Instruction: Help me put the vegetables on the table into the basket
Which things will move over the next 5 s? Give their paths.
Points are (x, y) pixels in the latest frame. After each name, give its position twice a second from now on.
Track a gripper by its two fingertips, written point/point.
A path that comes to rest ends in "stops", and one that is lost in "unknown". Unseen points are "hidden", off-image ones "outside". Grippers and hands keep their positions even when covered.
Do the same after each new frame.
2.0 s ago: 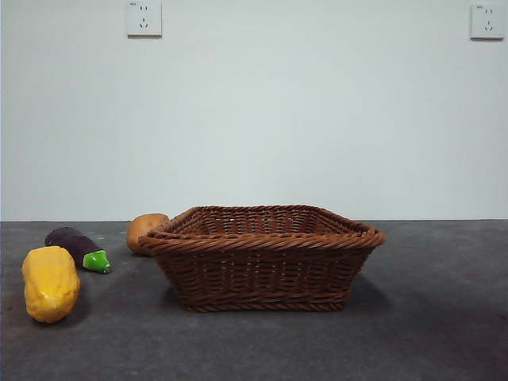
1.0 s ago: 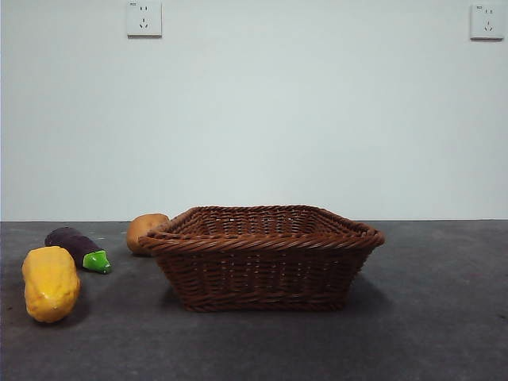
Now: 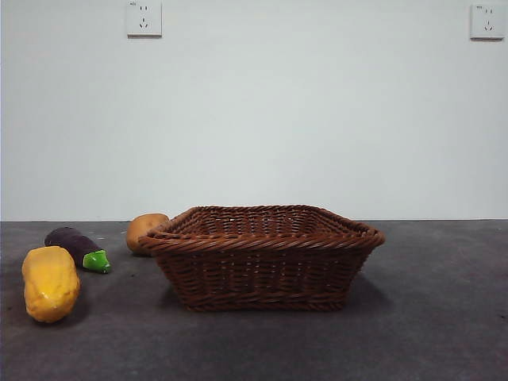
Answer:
brown wicker basket: (262, 257) (262, 257) (262, 257) (262, 257) (288, 211) (308, 61) (342, 38) (349, 34) (354, 44) (353, 171) (272, 176)
yellow ridged squash: (51, 283) (51, 283) (51, 283) (51, 283) (51, 283) (51, 283) (51, 283) (47, 285) (65, 202) (6, 12) (199, 34)
left gripper: outside outside outside outside outside (0, 174)/(46, 157) (1, 263)/(90, 248) (21, 284)/(82, 279) (47, 193)/(98, 195) outside (173, 37)/(221, 29)
right gripper: outside (408, 26)/(473, 79) (311, 159)/(373, 185) (318, 215)/(359, 227) (322, 190)/(336, 191) (336, 48)/(349, 47) (356, 21)/(370, 18) (360, 16)/(375, 13) (376, 28)/(391, 24) (375, 146)/(389, 142) (318, 149)/(332, 146)

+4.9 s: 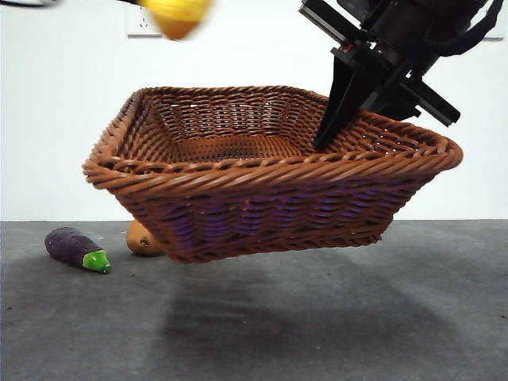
brown wicker basket: (270, 173) (276, 183) (299, 181) (347, 168) (373, 133) (375, 121) (374, 122) (364, 146) (326, 172) (257, 193) (262, 195)
yellow ridged squash: (173, 2) (264, 114) (316, 162) (362, 157) (387, 122) (398, 107) (398, 108) (381, 132) (344, 157) (293, 175) (299, 177)
brown potato: (149, 234) (149, 234) (149, 234) (149, 234) (149, 234) (149, 234) (154, 228) (151, 113) (166, 37) (212, 114) (219, 181)
left gripper: (147, 4)/(194, 0) (239, 119)/(287, 102) (243, 145)/(303, 102) (145, 115)/(204, 82) (128, 171)/(175, 167) (129, 230)/(177, 226) (135, 232)/(175, 232) (126, 121)/(176, 112) (136, 46)/(195, 36) (184, 118)/(247, 120) (176, 164)/(241, 160)
right gripper: (317, 149)/(331, 146) (322, 149)/(336, 146) (341, 151)/(355, 148) (382, 142)/(396, 139) (402, 106)/(416, 102) (411, 90)/(425, 87) (411, 91)/(425, 88) (396, 115)/(410, 112) (363, 141)/(376, 138) (313, 155)/(328, 153) (317, 154)/(331, 152)

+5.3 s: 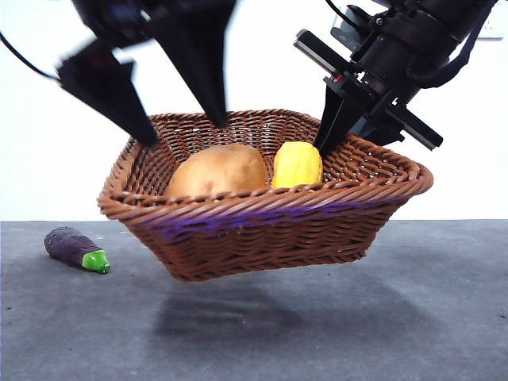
brown wicker basket: (263, 194) (282, 186) (306, 188) (309, 191) (306, 201) (259, 228) (173, 238) (164, 255) (173, 229) (279, 156) (407, 145)
yellow ridged squash: (297, 177) (308, 174) (327, 175) (330, 177) (328, 187) (294, 211) (229, 220) (217, 227) (227, 207) (322, 143) (434, 135)
brown potato: (217, 183) (231, 177) (255, 180) (260, 185) (256, 196) (211, 219) (124, 223) (103, 236) (125, 210) (242, 140) (372, 137)
purple eggplant: (76, 249) (76, 249) (76, 249) (77, 249) (80, 197) (98, 58) (126, 129) (136, 192) (171, 187) hidden hidden
left gripper: (154, 144)/(222, 126) (5, 124)/(78, 115) (35, 226)/(104, 217) (36, 255)/(97, 246) (66, 196)/(95, 193) (84, 54)/(115, 50) (127, 126)/(156, 123) (126, 184)/(160, 180) (80, 101)/(131, 87) outside outside
right gripper: (316, 154)/(330, 152) (326, 152)/(340, 149) (337, 148)/(351, 146) (337, 149)/(351, 147) (337, 159)/(351, 156) (313, 184)/(327, 181) (258, 193)/(272, 190) (247, 198)/(261, 195) (255, 185)/(269, 182) (334, 130)/(348, 129) (436, 122)/(448, 121)

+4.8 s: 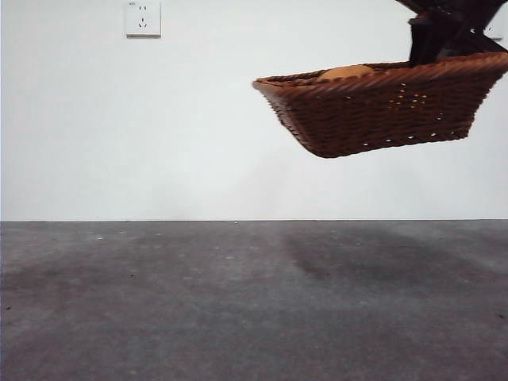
brown wicker basket: (385, 105) (433, 193) (429, 250) stops
yellow ridged squash: (413, 95) (459, 184) (452, 246) stops
brown potato: (347, 94) (401, 190) (401, 241) stops
purple eggplant: hidden (407, 168) (413, 232) hidden hidden hidden hidden hidden hidden hidden hidden
left gripper: outside outside (19, 7)/(52, 0) (25, 11)/(58, 0) (28, 17)/(61, 0) (30, 17)/(62, 0) (30, 17)/(63, 0) (34, 14)/(67, 0) outside outside outside
right gripper: (411, 86)/(424, 85) (465, 166)/(477, 166) (464, 232)/(476, 234) (460, 204)/(482, 211) (465, 83)/(485, 92) outside outside outside outside outside outside

